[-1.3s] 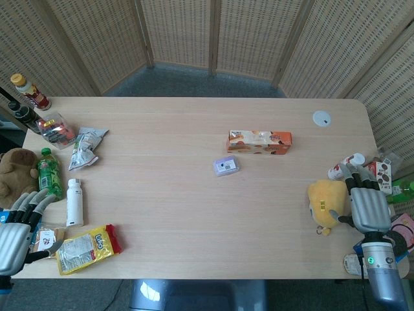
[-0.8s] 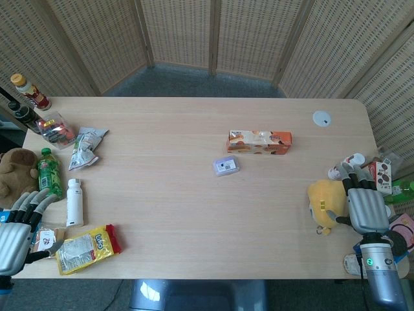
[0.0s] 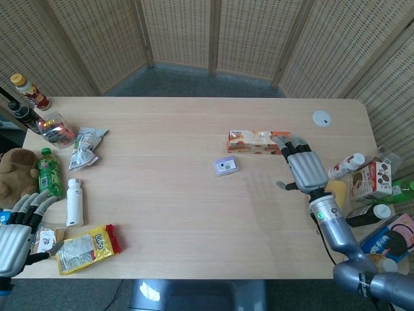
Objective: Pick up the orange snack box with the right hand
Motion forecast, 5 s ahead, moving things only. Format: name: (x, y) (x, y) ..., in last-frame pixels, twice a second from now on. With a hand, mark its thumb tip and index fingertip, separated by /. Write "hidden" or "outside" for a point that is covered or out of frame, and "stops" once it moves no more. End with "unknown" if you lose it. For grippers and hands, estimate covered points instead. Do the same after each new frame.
orange snack box: (259, 142) (259, 142) (259, 142) (259, 142) (259, 142) (258, 143) (257, 154) (257, 162) stops
small purple plastic case: (226, 166) (226, 166) (226, 166) (226, 166) (226, 166) (226, 166) (226, 173) (226, 179) stops
left robot hand: (63, 242)/(56, 196) (61, 243)/(54, 198) (58, 243)/(51, 199) (59, 244)/(52, 200) (59, 245)/(52, 201) (55, 246)/(47, 201) (57, 245)/(49, 201) (58, 245)/(52, 201) (55, 246)/(47, 203) (54, 246)/(45, 202) (52, 247)/(43, 202)
right robot hand: (277, 183)/(270, 136) (257, 169)/(251, 128) (256, 174)/(250, 137) (261, 178)/(253, 139) (265, 179)/(257, 139) (262, 176)/(254, 138) (260, 192)/(251, 154) (264, 208)/(256, 169) (262, 192)/(254, 153) (254, 182)/(252, 147) (252, 177)/(252, 144)

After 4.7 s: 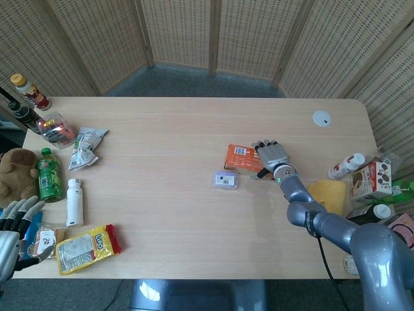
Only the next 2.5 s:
orange snack box: (257, 162) (257, 162) (257, 167) (254, 161) (251, 147) (251, 135)
right robot hand: (251, 177)/(252, 144) (252, 176)/(253, 144) (260, 178)/(256, 148) (259, 173)/(256, 144) (257, 163)/(252, 129) (257, 154)/(251, 115)

